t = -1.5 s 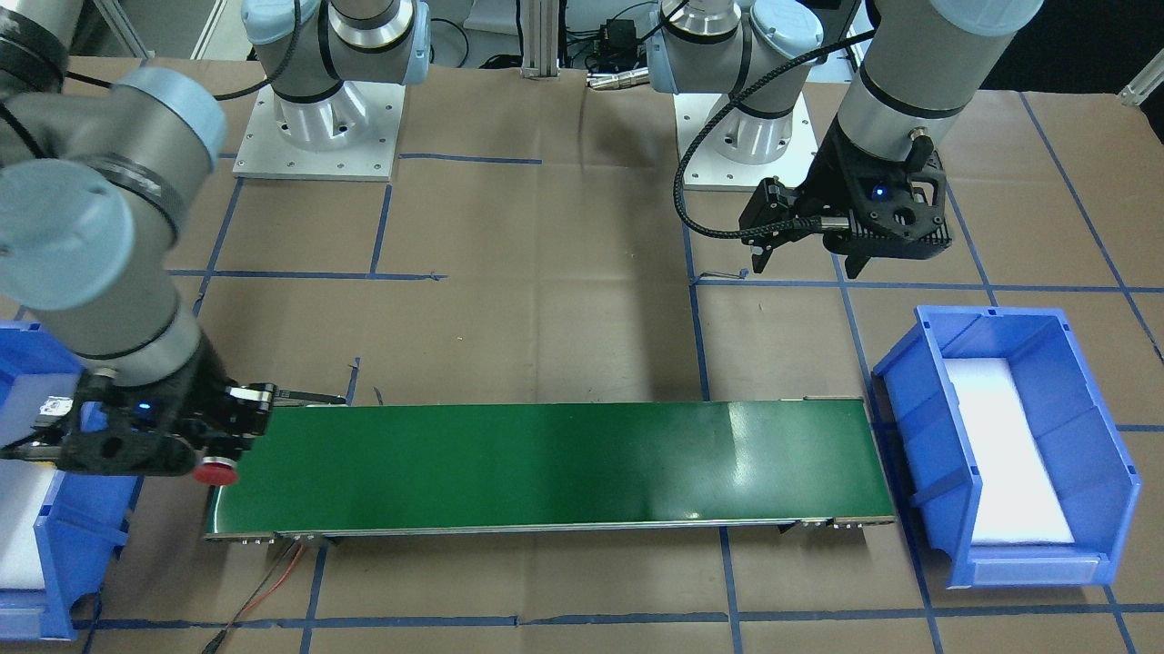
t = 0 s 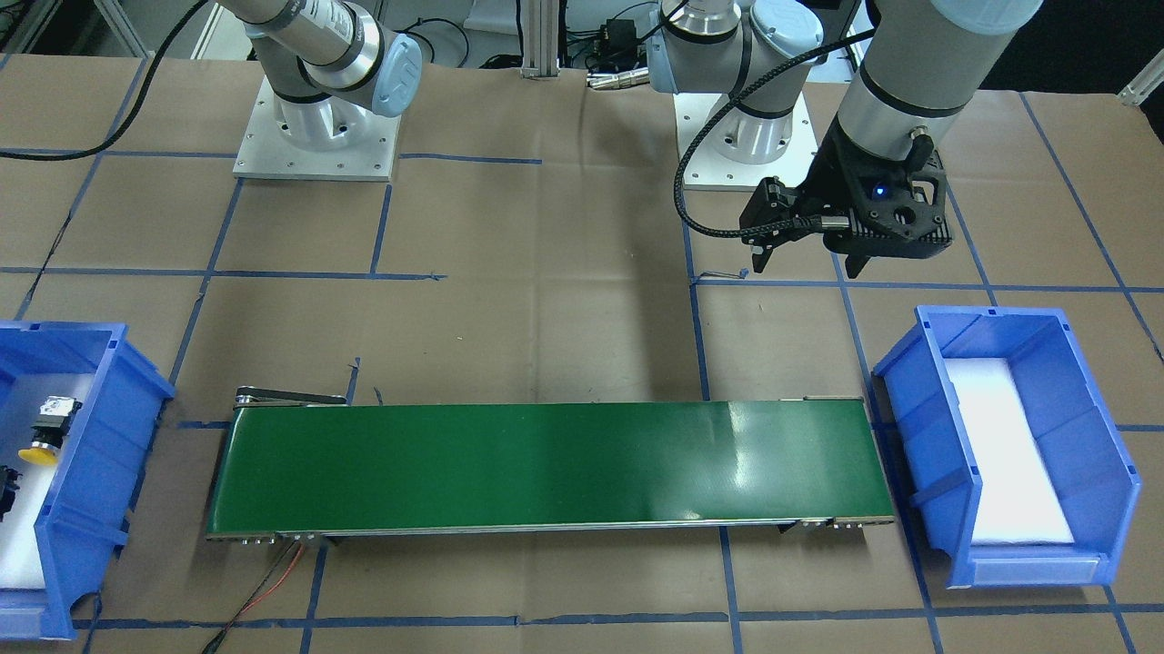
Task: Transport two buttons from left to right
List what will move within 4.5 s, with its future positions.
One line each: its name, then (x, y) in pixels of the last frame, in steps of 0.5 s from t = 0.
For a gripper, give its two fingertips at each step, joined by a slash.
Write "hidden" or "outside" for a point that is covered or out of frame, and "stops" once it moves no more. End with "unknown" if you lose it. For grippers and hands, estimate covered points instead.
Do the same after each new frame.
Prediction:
robot's right gripper: (2, 503)/outside (29, 511)/outside (37, 510)/(1, 516) (39, 511)/outside outside outside (138, 330)/(27, 327) (332, 234)/(238, 232) (347, 216)/(256, 215) (350, 211)/(261, 210)

